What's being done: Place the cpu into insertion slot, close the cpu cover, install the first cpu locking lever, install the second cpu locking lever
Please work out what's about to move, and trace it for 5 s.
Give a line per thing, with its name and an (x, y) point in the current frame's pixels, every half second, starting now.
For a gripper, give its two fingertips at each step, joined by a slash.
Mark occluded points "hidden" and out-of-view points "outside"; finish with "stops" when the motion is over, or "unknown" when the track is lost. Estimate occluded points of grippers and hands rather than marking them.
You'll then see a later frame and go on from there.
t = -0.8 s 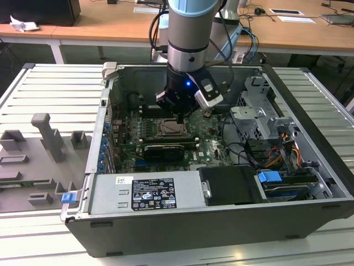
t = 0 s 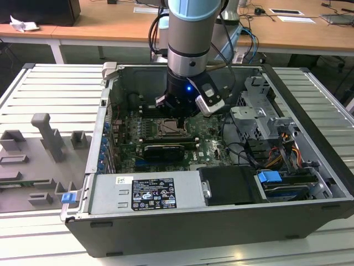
gripper: (181, 129)/(180, 129) (181, 131)/(181, 131) (181, 134)/(180, 134) (179, 133)/(178, 133) (177, 129)/(177, 129) (177, 129)/(177, 129) (175, 127)/(175, 127) (174, 128)/(174, 129) (173, 131)/(173, 131) (165, 132)/(165, 132) (165, 135)/(165, 135)

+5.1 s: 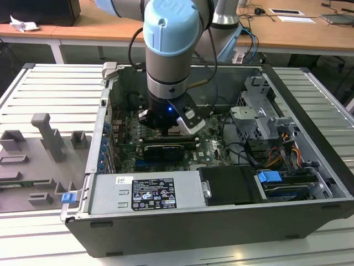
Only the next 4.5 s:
gripper: (165, 135)/(165, 135) (163, 137)/(163, 137) (160, 138)/(159, 138) (157, 138)/(157, 138) (157, 138)/(157, 139) (157, 139)/(157, 139) (156, 139)/(156, 139) (156, 137)/(156, 137) (156, 133)/(156, 133) (156, 131)/(156, 131)

